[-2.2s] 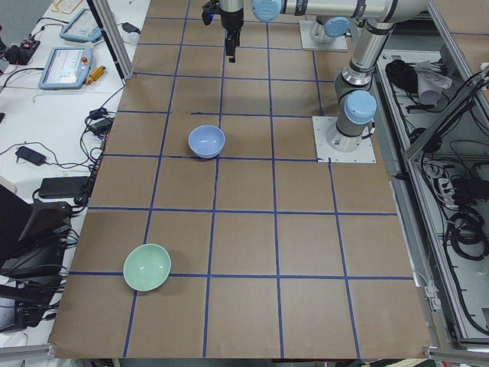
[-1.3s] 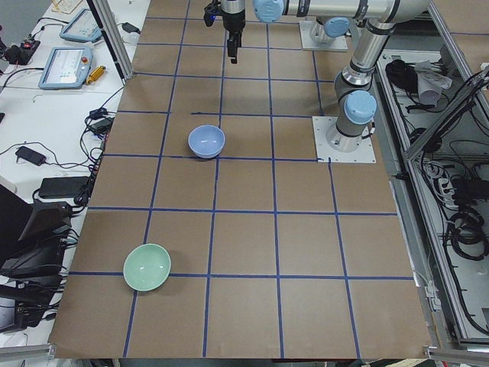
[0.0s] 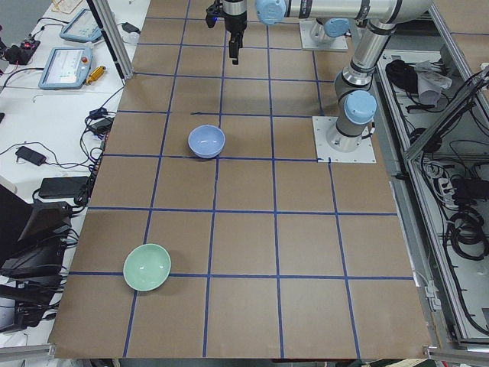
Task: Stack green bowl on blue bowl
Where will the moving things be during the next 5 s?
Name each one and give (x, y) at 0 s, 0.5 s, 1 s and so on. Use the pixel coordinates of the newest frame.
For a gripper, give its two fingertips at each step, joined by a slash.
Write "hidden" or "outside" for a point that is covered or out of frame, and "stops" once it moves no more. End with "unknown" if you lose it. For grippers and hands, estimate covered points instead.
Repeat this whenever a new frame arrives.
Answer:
robot's left gripper: (235, 65)/(239, 50) (232, 65)/(236, 50) (231, 66)/(236, 52) (222, 90)/(231, 74) (208, 123)/(223, 108) (197, 168)/(216, 151) (185, 203)/(207, 188) (169, 229)/(194, 216) (156, 246)/(182, 236) (157, 257)/(183, 248) (158, 266)/(183, 257)

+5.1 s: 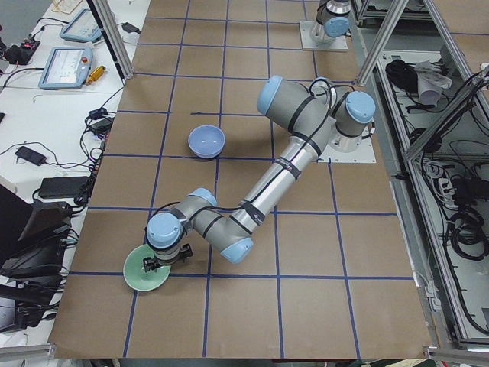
green bowl: (147, 268) (147, 268) (145, 270) (145, 269) (145, 267) (146, 264) (144, 234) (146, 195) (157, 159) (170, 134) (187, 128)
robot's left gripper: (157, 268)/(183, 259) (156, 271)/(181, 262) (161, 270)/(177, 265) (168, 267)/(169, 267) (168, 267)/(169, 267) (168, 263)/(169, 263) (168, 231)/(169, 230) (170, 189)/(171, 189) (177, 146)/(178, 145) (188, 120)/(188, 119) (202, 115)/(203, 114)

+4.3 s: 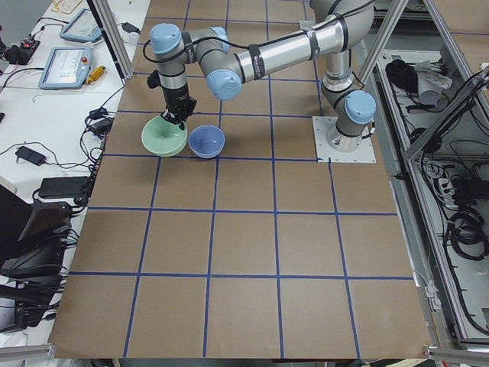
green bowl: (164, 136) (181, 130) (197, 125) (201, 129) (203, 133) (205, 136) stops
robot's left gripper: (183, 129)/(184, 128) (197, 114)/(198, 114) (209, 117)/(210, 117) (213, 121)/(213, 121) (214, 125)/(215, 124) (210, 123)/(217, 116) (205, 111)/(215, 97) (206, 88)/(213, 73) (219, 62)/(221, 48) (230, 55)/(232, 41) (232, 57)/(233, 43)

